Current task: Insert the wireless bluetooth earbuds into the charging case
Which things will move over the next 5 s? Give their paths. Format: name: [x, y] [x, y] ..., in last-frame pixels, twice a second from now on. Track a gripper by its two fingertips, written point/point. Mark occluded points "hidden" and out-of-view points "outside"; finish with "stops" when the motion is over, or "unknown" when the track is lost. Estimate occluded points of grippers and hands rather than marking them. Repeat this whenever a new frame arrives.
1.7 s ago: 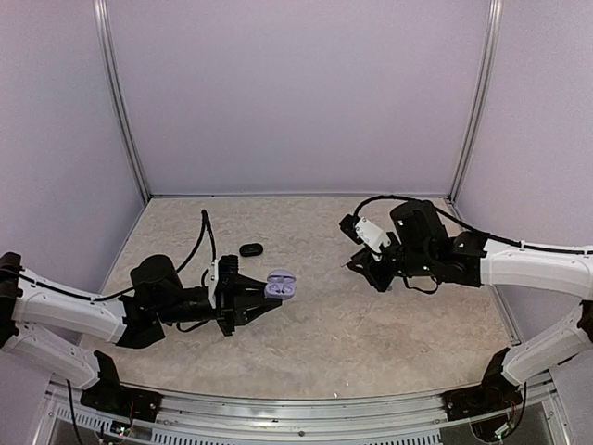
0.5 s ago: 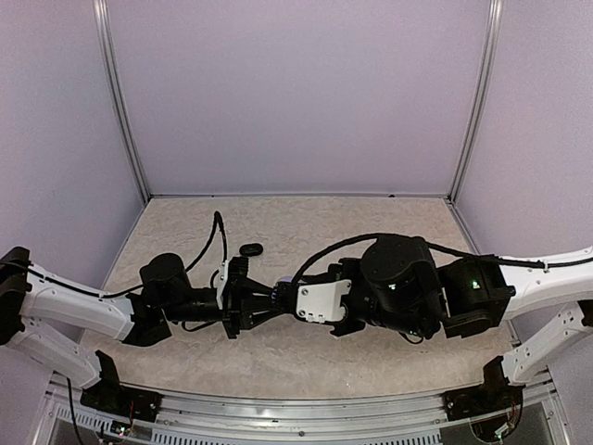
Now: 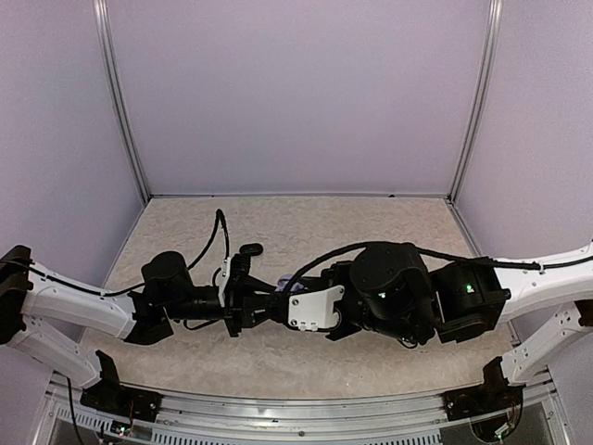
robot's right gripper: [301, 289]/[301, 282] [297, 293]/[297, 286] [298, 295]/[298, 286] [296, 297]/[295, 286] [296, 311]/[293, 274] [296, 300]/[302, 258] [314, 274]/[325, 241] [308, 278]/[318, 248] [301, 287]/[311, 258] stops

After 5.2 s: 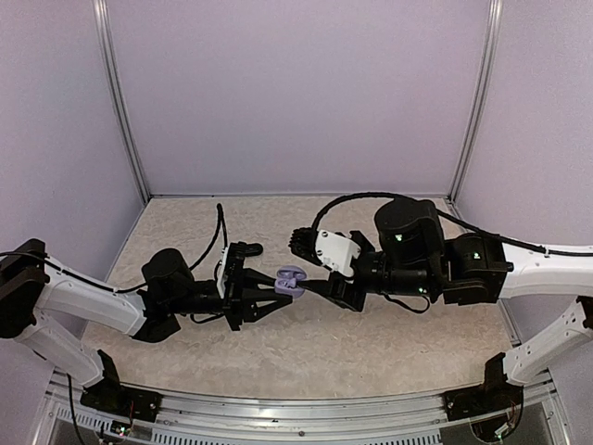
purple earbud: hidden hidden hidden hidden [386, 287] [386, 287] [385, 287] [385, 287] [382, 279] [365, 259] [331, 263]
robot's left gripper: [291, 289]/[291, 298] [294, 293]/[293, 303] [292, 292]/[292, 301] [290, 285]/[289, 294] [283, 281]/[283, 289] [281, 282]/[281, 290] [281, 282]/[281, 290] [281, 282]/[281, 290] [281, 282]/[281, 290] [280, 286]/[280, 294] [280, 294]/[278, 303]
robot's right gripper: [299, 283]/[308, 254] [296, 281]/[305, 252] [294, 282]/[303, 252] [292, 277]/[301, 246] [359, 225]/[372, 215] [387, 278]/[397, 276] [385, 286]/[395, 284] [385, 286]/[393, 284] [385, 284]/[390, 282] [365, 255]/[370, 251] [332, 261]/[336, 251]

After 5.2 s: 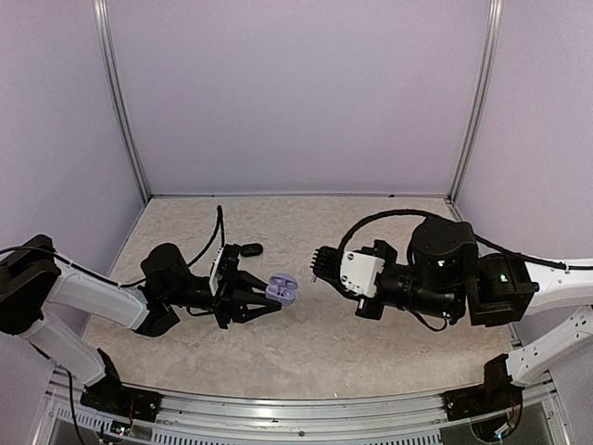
purple charging case: [282, 289] [285, 293] [288, 290] [289, 285] [287, 283] [287, 282] [288, 282] [289, 281] [288, 279] [285, 276] [284, 275]
purple earbud: [285, 294] hidden hidden hidden hidden hidden [289, 286] [290, 285] [289, 282] stops
purple earbud: [315, 277] hidden hidden hidden hidden [291, 276] stops
robot's left gripper: [282, 296]/[280, 305] [287, 301]/[284, 310] [288, 301]/[285, 309] [290, 296]/[287, 304] [290, 293]/[287, 301] [289, 291]/[287, 299] [289, 292]/[287, 300] [289, 290]/[287, 298] [287, 285]/[285, 293] stops
robot's right gripper: [320, 274]/[323, 263] [305, 283]/[308, 272] [297, 285]/[299, 274] [294, 281]/[296, 270] [295, 283]/[297, 272] [295, 285]/[298, 274] [294, 289]/[296, 277] [291, 303]/[295, 278] [299, 290]/[309, 255] [332, 245]/[338, 233] [315, 277]/[318, 269]

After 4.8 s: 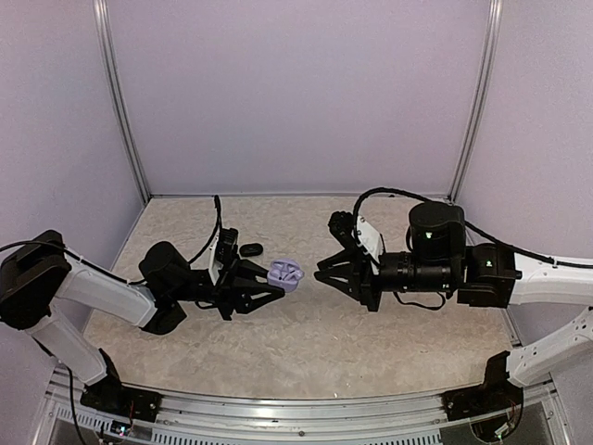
purple charging case: [284, 275] [284, 275] [284, 275] [284, 277] [286, 278] [293, 285] [298, 291] [300, 295] [297, 293] [293, 285] [298, 270]
purple earbud: [287, 279] [287, 279] [286, 279] [288, 280] [290, 281] [298, 288] [303, 294] [305, 299] hidden hidden hidden
purple earbud: [292, 273] [291, 273] [290, 273] [285, 275] [284, 276] [289, 285] [292, 292] [294, 296] hidden hidden hidden
robot's left gripper: [285, 282]/[283, 291] [284, 283]/[282, 291] [284, 283]/[282, 291] [286, 284]/[283, 293] [287, 286]/[285, 295] [292, 290]/[291, 299] [296, 297]/[296, 307] [299, 299]/[298, 310] [296, 294]/[296, 304] [291, 286]/[290, 294] [295, 271]/[294, 277]
robot's right gripper: [316, 275]/[319, 266] [310, 270]/[311, 266] [306, 271]/[307, 269] [303, 274]/[303, 272] [301, 276]/[302, 274] [309, 270]/[311, 261] [319, 261]/[324, 243] [308, 275]/[313, 258] [306, 284]/[309, 266] [308, 286]/[312, 264] [314, 291]/[320, 250]

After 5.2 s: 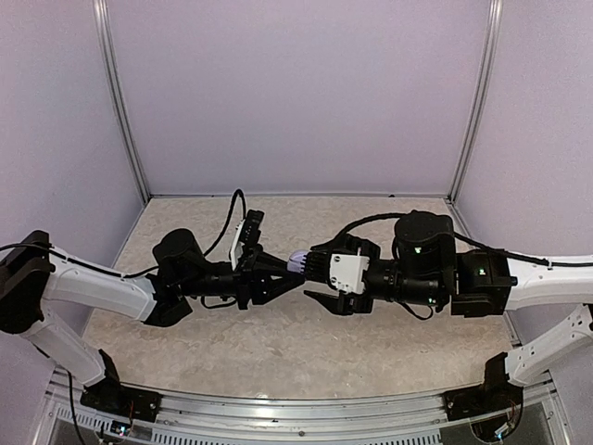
purple charging case: [300, 263] [305, 264] [302, 258] [290, 242] [239, 244] [233, 262] [233, 262] [233, 261] [233, 261] hidden hidden
robot's left gripper: [303, 273]/[303, 278] [309, 274]/[308, 278] [310, 276]/[309, 279] [290, 251]/[291, 253] [234, 255]/[237, 252] [233, 270]/[237, 267] [231, 267]/[244, 257] [215, 272]/[237, 256] [191, 240]/[217, 228] [214, 239]/[246, 235] [220, 242]/[252, 240]
robot's right gripper: [306, 292]/[313, 250] [306, 286]/[312, 250] [309, 283]/[313, 255] [315, 285]/[326, 243] [331, 252]/[347, 218] [332, 235]/[349, 221] [332, 225]/[352, 227] [347, 215]/[359, 225] [365, 205]/[368, 219] [378, 212]/[381, 223] [380, 234]/[387, 243]

